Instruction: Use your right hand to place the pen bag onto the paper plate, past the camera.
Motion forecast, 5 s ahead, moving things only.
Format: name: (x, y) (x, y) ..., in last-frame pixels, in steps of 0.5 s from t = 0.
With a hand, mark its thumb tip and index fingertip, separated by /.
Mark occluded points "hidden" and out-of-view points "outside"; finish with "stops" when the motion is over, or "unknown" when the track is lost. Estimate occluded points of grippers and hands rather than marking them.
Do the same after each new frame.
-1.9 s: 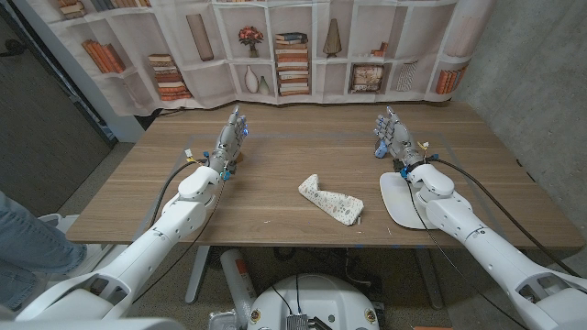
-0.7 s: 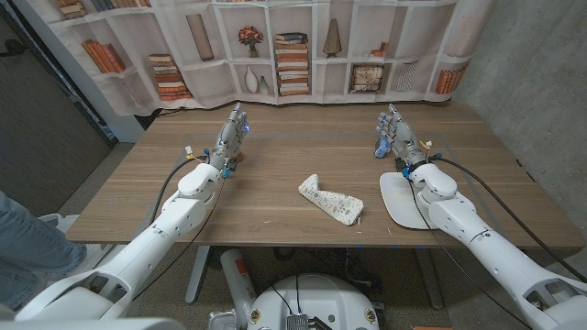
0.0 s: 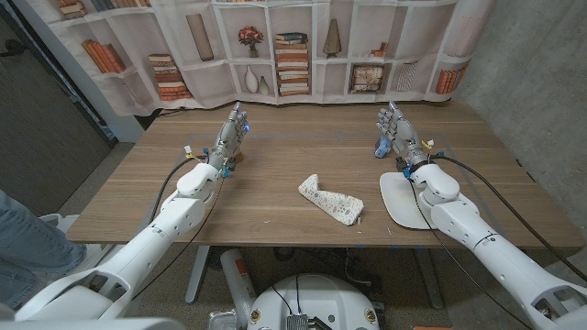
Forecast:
right robot hand: (396, 111)/(391, 103) (395, 111)/(390, 102) (394, 111)/(389, 102) (394, 112)/(388, 103) (392, 112)/(387, 103) (389, 113)/(384, 103) (385, 114)/(381, 105) (381, 115)/(376, 106) (376, 117)/(371, 108) (371, 118)/(365, 109) (367, 119)/(360, 111)

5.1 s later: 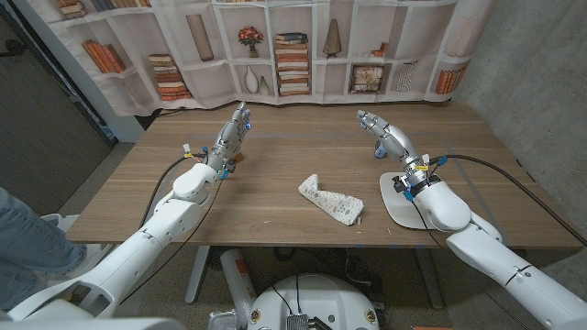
right robot hand: (366, 119)/(360, 111) (363, 122)/(358, 114) (358, 128)/(354, 117) (353, 133)/(350, 122) (350, 140)/(347, 127) (346, 145)/(345, 131) (342, 150)/(343, 133) (339, 155)/(341, 135) (337, 159)/(340, 137) (335, 164)/(338, 140) (331, 170)/(336, 143)

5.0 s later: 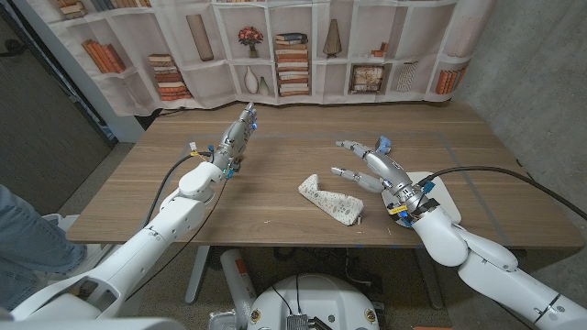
right robot hand: (331, 170)/(336, 143) (330, 174)/(335, 146) (328, 181)/(331, 150) (325, 186)/(329, 155) (323, 191)/(328, 159) (321, 194)/(326, 162) (320, 196)/(325, 165) (319, 198)/(324, 168) (319, 200)/(323, 170) (323, 202)/(323, 172) (324, 205)/(324, 174)

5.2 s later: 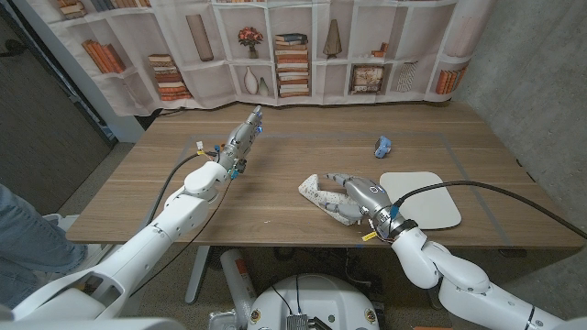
right robot hand: (325, 205)/(325, 175) (325, 207)/(325, 177) (326, 209)/(323, 179) (327, 210)/(321, 182) (328, 210)/(322, 183) (332, 211)/(325, 187) (337, 212)/(328, 190) (338, 209)/(329, 190) (338, 206)/(330, 189) (338, 204)/(331, 189) (338, 198)/(332, 184)

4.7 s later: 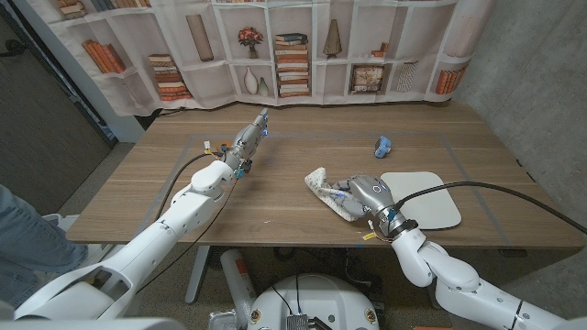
white patterned pen bag: (335, 195) (335, 191) (336, 184) (340, 178) (345, 173) (351, 170) (360, 168) (369, 168) (379, 170) (387, 172) (396, 174)
right robot hand: (338, 202)/(331, 187) (338, 196)/(332, 182) (339, 190)/(333, 176) (344, 183)/(338, 170) (350, 179)/(344, 166) (357, 175)/(351, 163) (365, 173)/(360, 160) (375, 173)/(370, 160) (384, 175)/(380, 162) (393, 177)/(389, 163) (402, 179)/(398, 166)

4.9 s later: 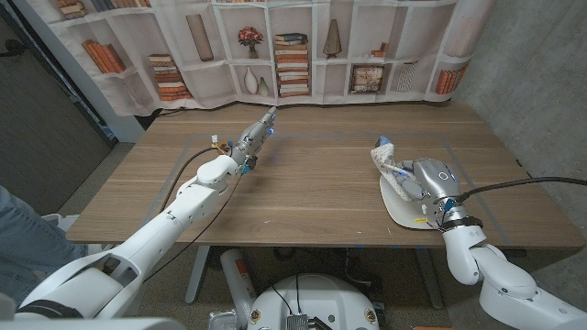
white patterned pen bag: (394, 173) (402, 177) (409, 180) (414, 183) (416, 186) (417, 190) (417, 192) stops
right robot hand: (401, 179)/(396, 165) (408, 182)/(404, 168) (415, 186)/(411, 171) (420, 189)/(416, 174) (420, 191)/(418, 177) (421, 194)/(418, 180) (421, 197)/(419, 182) (421, 198)/(419, 184) (418, 198)/(418, 184) (416, 197)/(417, 184) (413, 196)/(417, 183)

